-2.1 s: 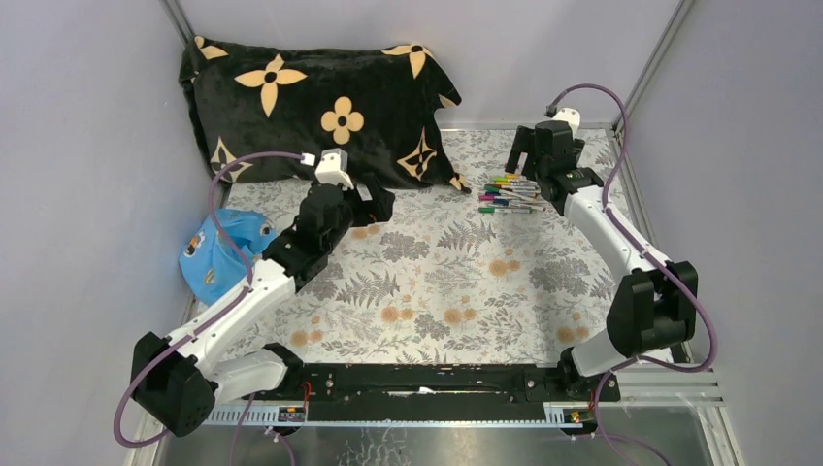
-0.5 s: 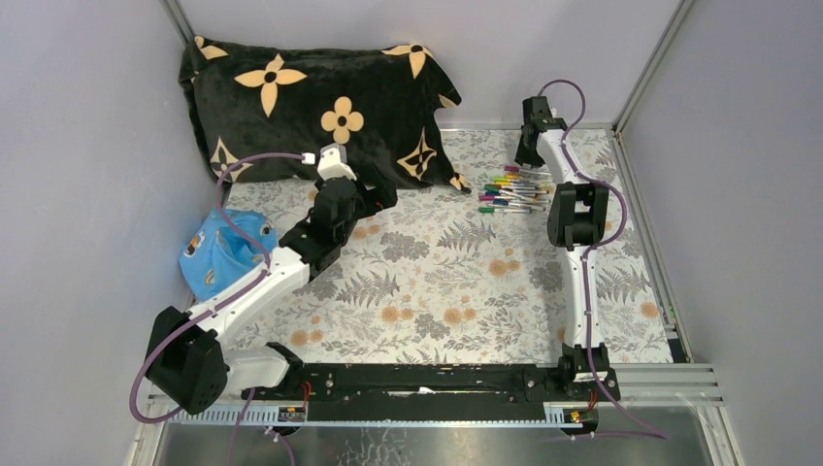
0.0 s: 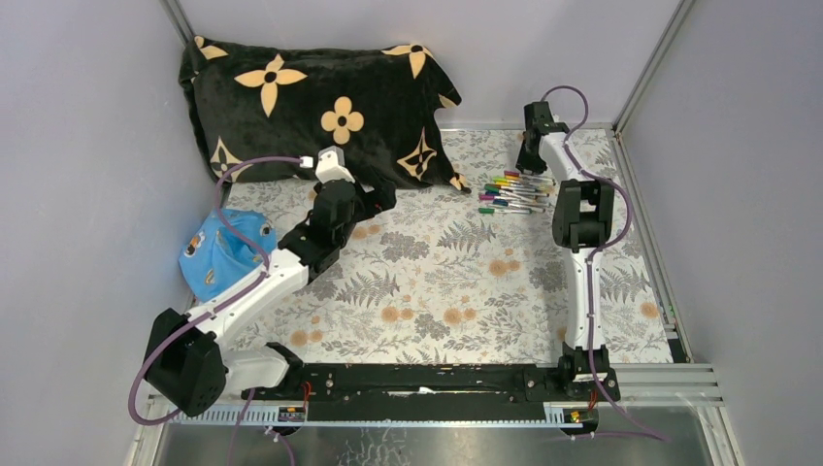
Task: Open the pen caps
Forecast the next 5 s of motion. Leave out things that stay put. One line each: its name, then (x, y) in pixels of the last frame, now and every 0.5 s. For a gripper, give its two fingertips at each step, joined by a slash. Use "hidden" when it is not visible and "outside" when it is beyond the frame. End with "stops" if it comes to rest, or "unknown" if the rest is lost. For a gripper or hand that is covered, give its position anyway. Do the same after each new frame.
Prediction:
white pen with magenta tip: (529, 176) (527, 189) (521, 201) (522, 214) (522, 225) (519, 237) (508, 253) (500, 266) (497, 271) (496, 272) hidden
yellow pen cap: (511, 179) (504, 188) (500, 198) (500, 207) (500, 216) (498, 227) (488, 240) (482, 251) (479, 255) (477, 254) hidden
white pen with yellow tip: (527, 184) (523, 194) (520, 206) (518, 216) (517, 227) (514, 240) (503, 254) (496, 265) (492, 270) (485, 274) (475, 279)
lime pen cap: (500, 182) (498, 188) (490, 197) (487, 206) (485, 215) (482, 224) hidden hidden hidden hidden hidden
white pen with lime tip: (518, 187) (517, 196) (511, 206) (507, 216) (505, 226) (501, 238) (492, 255) (487, 268) (483, 272) (477, 275) (468, 277)
green-capped white pen: (504, 210) (503, 220) (499, 230) (495, 240) (491, 249) (486, 259) (477, 272) hidden hidden hidden hidden
green-capped white pen: (514, 206) (507, 210) (503, 216) (500, 225) (497, 234) (493, 245) (484, 262) hidden hidden hidden hidden
blue-capped white pen: (512, 194) (509, 203) (504, 214) (502, 224) (499, 233) (495, 244) (488, 260) (483, 271) (478, 275) (471, 277) (462, 279)
blue-capped white pen: (519, 205) (516, 217) (512, 229) (509, 238) (505, 248) (499, 259) (490, 274) (485, 283) (481, 287) (473, 291) (464, 296)
white pen with red end: (519, 198) (517, 211) (512, 223) (509, 233) (505, 244) (499, 255) (489, 269) (482, 280) (478, 284) (470, 287) (459, 291)
robot's left gripper: (361, 195)/(392, 184) (358, 207)/(388, 195) (363, 230)/(393, 218) (377, 249)/(407, 239) (414, 291)/(447, 292) (420, 297)/(453, 299) (439, 287)/(458, 291) (452, 281)/(467, 284) (445, 281)/(461, 285) (435, 280)/(451, 284) (419, 282)/(436, 285)
robot's right gripper: (521, 171)/(533, 174) (517, 182)/(529, 185) (504, 193)/(518, 196) (504, 206)/(518, 210) (508, 214)/(522, 219) (503, 225)/(517, 231) (495, 235)/(507, 243) (485, 250)/(496, 259) (491, 259)/(499, 270) (484, 264)/(492, 274) (473, 269)/(481, 279)

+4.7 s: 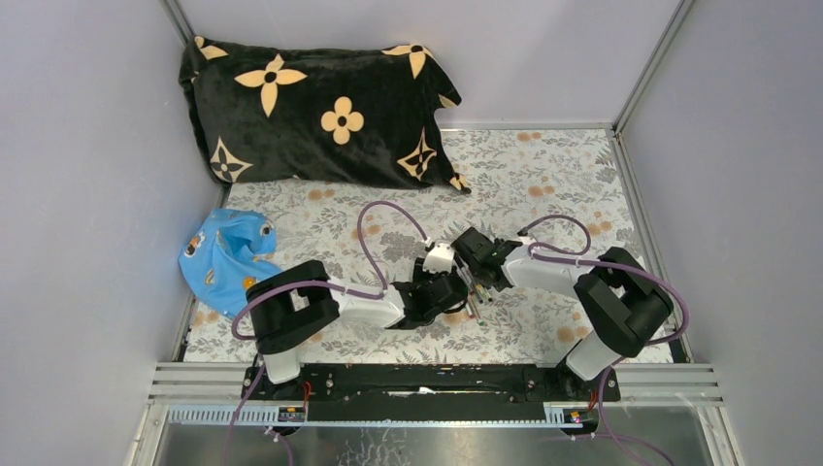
robot's left gripper: (425, 280)/(441, 284) (411, 284)/(429, 286) (390, 290)/(414, 294) (381, 285)/(416, 289) (368, 274)/(403, 271) stops
robot's right gripper: (478, 268)/(485, 278) (472, 270)/(479, 280) (479, 271)/(491, 285) (502, 280)/(531, 297) (485, 282)/(519, 283) (478, 283)/(510, 278) (474, 274)/(507, 271) (469, 274)/(501, 271) (471, 276)/(501, 273) (472, 276)/(490, 274) (476, 277)/(480, 276)

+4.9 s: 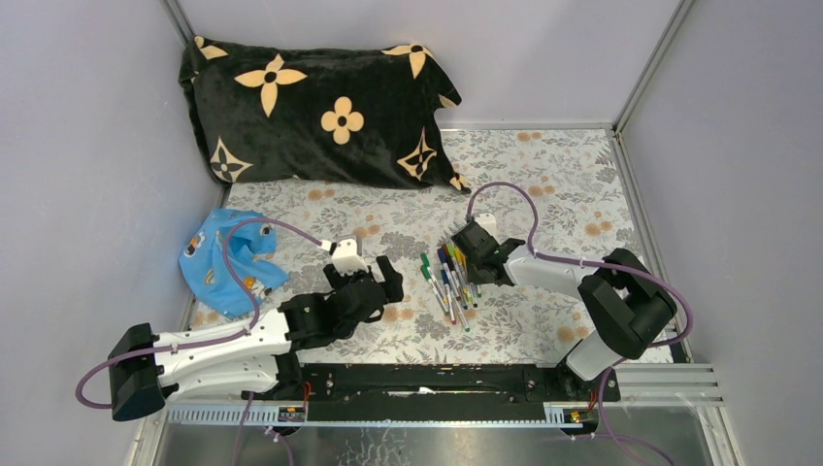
magenta pen cap: hidden hidden (449, 249) (447, 259) (445, 259) (443, 257) (438, 252) (429, 240) hidden hidden (383, 256)
white pen with magenta tip: (472, 274) (465, 272) (459, 272) (457, 279) (455, 279) (454, 278) (452, 273) (452, 273) hidden (505, 257) (510, 257)
robot's left gripper: (365, 280)/(399, 275) (398, 263)/(425, 252) (438, 269)/(456, 256) (444, 259)/(456, 249) (445, 255)/(451, 250) (447, 255)/(447, 255) (444, 257)/(444, 257) (433, 241)/(433, 241) (407, 213)/(407, 213) (372, 253)/(372, 253) (364, 255)/(378, 250)
robot's right gripper: (476, 276)/(479, 275) (473, 271)/(476, 270) (455, 279)/(458, 278) (452, 282)/(455, 281) (448, 284)/(452, 283) (446, 285)/(452, 284) (440, 284)/(446, 282) (436, 272)/(440, 272) (459, 295)/(463, 295) (498, 257)/(502, 257) (515, 258)/(519, 259)

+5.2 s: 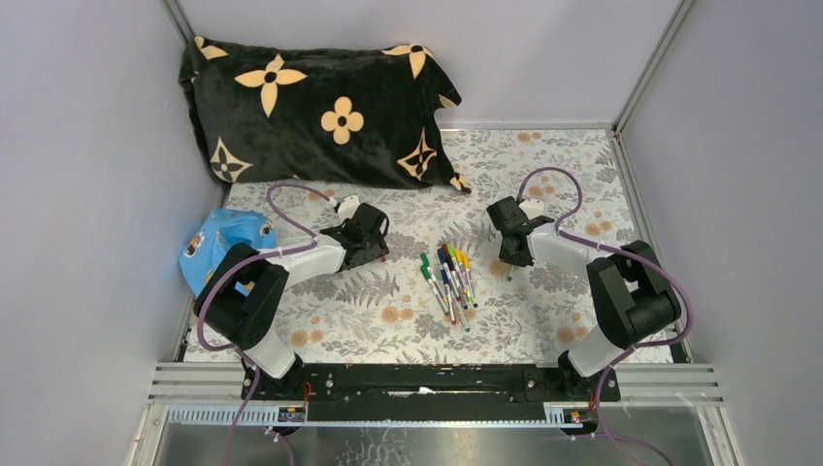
yellow pen cap: (460, 256) (460, 256) (460, 256) (460, 256) hidden hidden hidden hidden (425, 269) (419, 270) hidden
white pen with yellow tip: (467, 278) (467, 278) (467, 278) (467, 278) (467, 278) (468, 279) (469, 282) (455, 278) (435, 289) (430, 290) (428, 288)
robot's left gripper: (363, 255)/(380, 248) (358, 259)/(375, 252) (359, 254)/(378, 245) (364, 259)/(384, 249) (366, 260)/(385, 251) (365, 262)/(385, 252) (371, 261)/(392, 251) (399, 265)/(417, 254) (415, 268)/(433, 258) (419, 267)/(428, 261) (424, 262)/(424, 262)
robot's right gripper: (513, 259)/(518, 260) (507, 258)/(520, 261) (501, 246)/(522, 249) (470, 268)/(490, 265) (465, 280)/(484, 276) (466, 283)/(482, 279) (470, 283)/(473, 282) (452, 281)/(455, 280) (432, 288)/(436, 287) (426, 292)/(430, 290) (425, 290)/(429, 289)

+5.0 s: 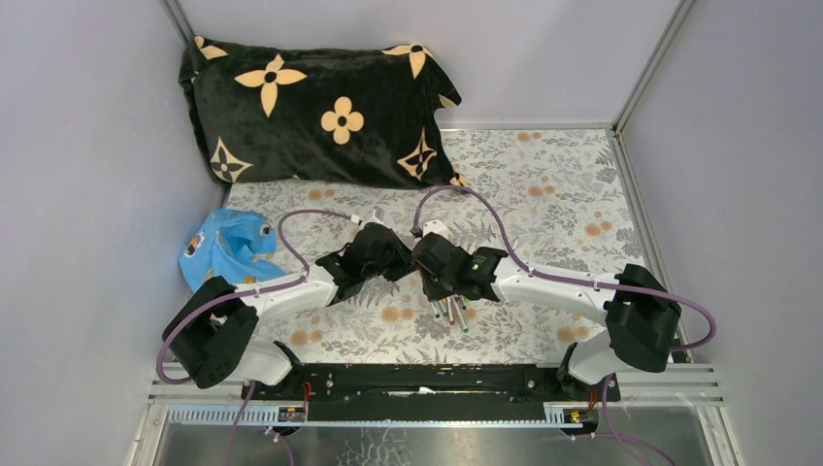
yellow pen cap: hidden hidden (406, 268) (401, 219) (375, 244) (363, 275) (365, 273) stops
white pen with yellow tip: (428, 288) (423, 288) (417, 286) (436, 319) (460, 283) (495, 259) (498, 253) (502, 254) stops
robot's left gripper: (424, 262)/(424, 262) (418, 263)/(418, 263) (407, 256)/(407, 256) (401, 208)/(401, 208) (374, 234)/(374, 234) (360, 268)/(361, 268) (358, 269)/(363, 265) (357, 267)/(366, 261) (352, 267)/(366, 256) stops
robot's right gripper: (424, 290)/(429, 288) (419, 291)/(424, 288) (412, 287)/(418, 285) (432, 320)/(437, 318) (452, 274)/(459, 273) (498, 257)/(504, 258) (493, 251)/(499, 253) (490, 251)/(504, 254) (480, 239)/(501, 239) (459, 261)/(474, 257) (454, 272)/(469, 268)

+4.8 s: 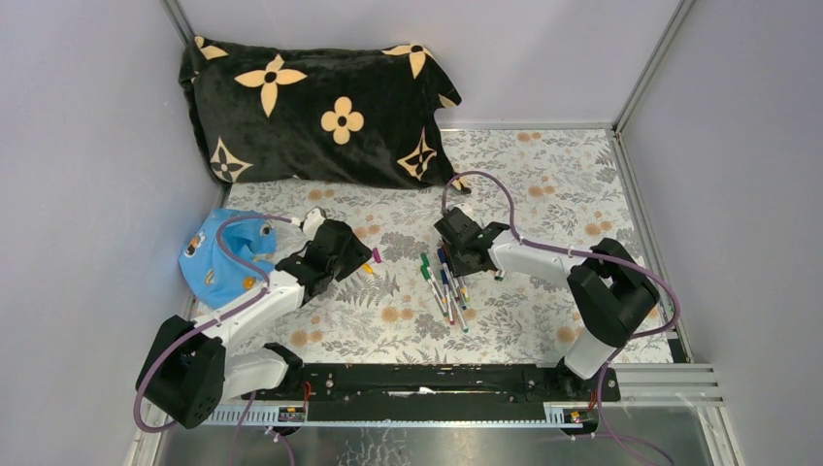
white pen with lime tip: (460, 274) (460, 274) (460, 274) (460, 274) (451, 276) (433, 280) (431, 279) (430, 279) (441, 298) (461, 296) hidden
robot's left gripper: (353, 262)/(369, 250) (354, 263)/(370, 251) (353, 265)/(369, 253) (357, 265)/(373, 253) (393, 257)/(408, 247) (414, 261)/(428, 250) (422, 257)/(429, 251) (421, 253)/(421, 253) (408, 237)/(408, 237) (398, 226)/(398, 226) (377, 253)/(379, 252)
robot's right gripper: (456, 270)/(471, 266) (452, 274)/(465, 270) (452, 272)/(459, 270) (457, 274)/(463, 272) (448, 276)/(455, 273) (431, 283)/(438, 280) (429, 283)/(436, 280) (427, 283)/(434, 280) (430, 299)/(436, 297) (454, 301)/(461, 299) (486, 265)/(494, 266)

